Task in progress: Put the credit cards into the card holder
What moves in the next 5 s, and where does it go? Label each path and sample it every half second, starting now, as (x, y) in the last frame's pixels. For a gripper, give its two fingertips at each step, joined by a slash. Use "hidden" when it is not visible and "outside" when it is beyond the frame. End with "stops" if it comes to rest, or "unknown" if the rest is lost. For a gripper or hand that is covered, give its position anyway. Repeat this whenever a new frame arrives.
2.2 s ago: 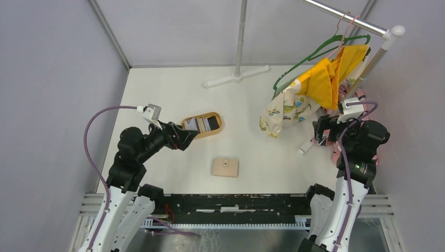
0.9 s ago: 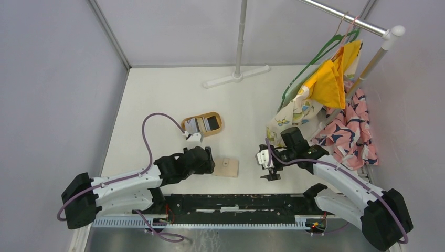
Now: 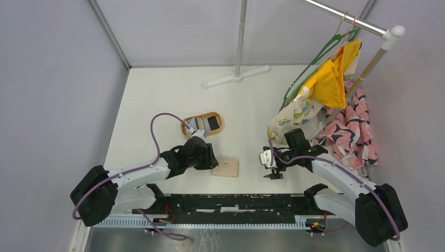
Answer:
beige card holder: (225, 167) (227, 167) (236, 170) (242, 172) (243, 171) stops
robot's left gripper: (210, 163)/(217, 163) (213, 167)/(219, 167) (226, 166)/(226, 166) (233, 169)/(233, 169) (233, 170)/(233, 170) (233, 170)/(233, 170) (233, 171)/(233, 171) stops
robot's right gripper: (263, 176)/(259, 159) (247, 180)/(243, 168) (242, 175)/(240, 165) (242, 173)/(241, 164) (242, 165)/(242, 165) (245, 162)/(245, 159) (246, 174)/(243, 164) (244, 170)/(243, 167) (244, 165)/(244, 164) (246, 165)/(246, 160) (244, 170)/(244, 164)

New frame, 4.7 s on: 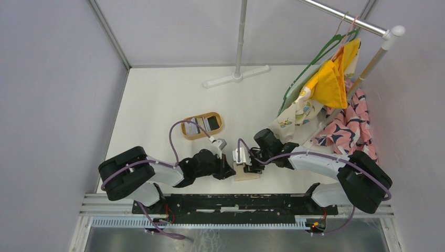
beige card holder: (246, 171) (246, 171) (242, 167) (243, 167) (243, 167) (243, 167) (244, 166) (243, 166) (241, 162) stops
yellow and cream patterned garment: (318, 90) (318, 90) (318, 89) (318, 89) (318, 90) (318, 90) (318, 90) (318, 90) (323, 89) stops
robot's left gripper: (235, 173)/(235, 173) (234, 174)/(234, 174) (234, 177)/(234, 177) (233, 176)/(233, 176) (224, 170)/(230, 171) (229, 169)/(232, 170) (231, 169)/(231, 169) (230, 168)/(230, 168) (224, 160)/(233, 162) (220, 162)/(231, 166) (221, 160)/(234, 168)
robot's right gripper: (245, 172)/(244, 162) (243, 166)/(243, 166) (249, 155)/(249, 155) (243, 168)/(243, 160) (240, 163)/(243, 157) (236, 166)/(240, 159) (235, 162)/(237, 159) (237, 160)/(237, 160) (243, 155)/(243, 155) stops

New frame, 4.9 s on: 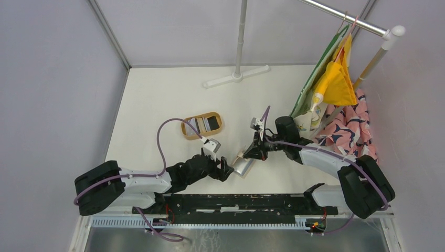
beige card holder: (243, 164) (243, 160) (244, 160) (246, 164) (248, 167) (249, 166) (251, 166) (254, 167) stops
robot's left gripper: (221, 161)/(233, 168) (231, 161)/(231, 161) (233, 164)/(233, 164) (235, 169)/(235, 169) (237, 169)/(237, 169) (238, 169)/(238, 169) (240, 168)/(240, 168) (241, 168)/(241, 168) (240, 168)/(241, 168) (232, 165)/(237, 167) (235, 160)/(242, 163)
robot's right gripper: (243, 155)/(243, 155) (244, 159)/(245, 151) (254, 175)/(251, 168) (254, 170)/(252, 166) (256, 176)/(249, 165) (255, 180)/(248, 169) (252, 172)/(248, 164) (252, 166)/(249, 155) (253, 167)/(250, 155) (257, 171)/(253, 164) (260, 177)/(256, 171)

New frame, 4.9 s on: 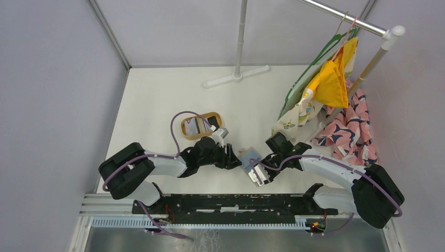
robot's left gripper: (233, 161)/(241, 163) (238, 157)/(246, 159) (239, 160)/(246, 162) (244, 161)/(249, 163) (251, 160)/(255, 163) (245, 159)/(253, 162) (246, 161)/(252, 164) (248, 163)/(254, 166) (251, 163)/(256, 165) (248, 161)/(255, 164) (248, 160)/(256, 164)
robot's right gripper: (260, 177)/(256, 171) (260, 177)/(256, 171) (260, 178)/(256, 172) (261, 179)/(257, 173) (262, 181)/(257, 174) (264, 178)/(258, 169) (264, 182)/(260, 177) stops

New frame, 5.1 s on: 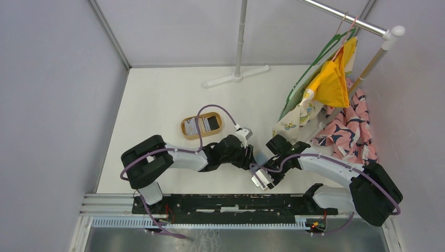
robot's left gripper: (248, 160)/(256, 164) (251, 162)/(258, 166) (254, 165)/(261, 169) (258, 172)/(261, 174) (257, 171)/(262, 174) (263, 171)/(269, 174) (268, 168)/(274, 173) (270, 167)/(276, 172) (274, 167)/(278, 171) (273, 168)/(278, 171) (265, 161)/(270, 166)
robot's right gripper: (267, 183)/(261, 176) (267, 183)/(261, 176) (267, 185)/(262, 178) (267, 182)/(262, 175) (271, 169)/(267, 160) (274, 162)/(272, 153) (275, 160)/(274, 151) (275, 158)/(274, 148) (273, 154)/(273, 153) (272, 158)/(272, 156) (275, 160)/(274, 158)

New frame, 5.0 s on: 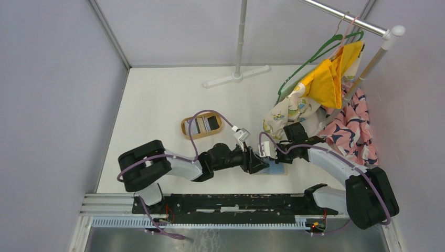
beige card holder: (269, 164) (269, 164) (269, 164) (269, 164) (267, 164) (266, 164) (265, 165) (264, 165) (264, 164) (261, 162) (255, 160)
robot's left gripper: (264, 160)/(269, 165) (239, 159)/(249, 165) (230, 162)/(242, 166) (241, 159)/(253, 163) (246, 162)/(246, 162) (247, 159)/(247, 159) (249, 160)/(249, 160) (248, 160)/(248, 160) (247, 161)/(247, 161) (242, 159)/(242, 159) (234, 161)/(234, 161)
robot's right gripper: (275, 160)/(275, 158) (274, 161)/(274, 159) (275, 161)/(274, 159) (275, 161)/(274, 159) (274, 161)/(274, 160) (264, 164)/(262, 151) (258, 176)/(254, 156) (257, 174)/(255, 154) (259, 170)/(258, 150) (263, 168)/(262, 154) (265, 168)/(264, 157)

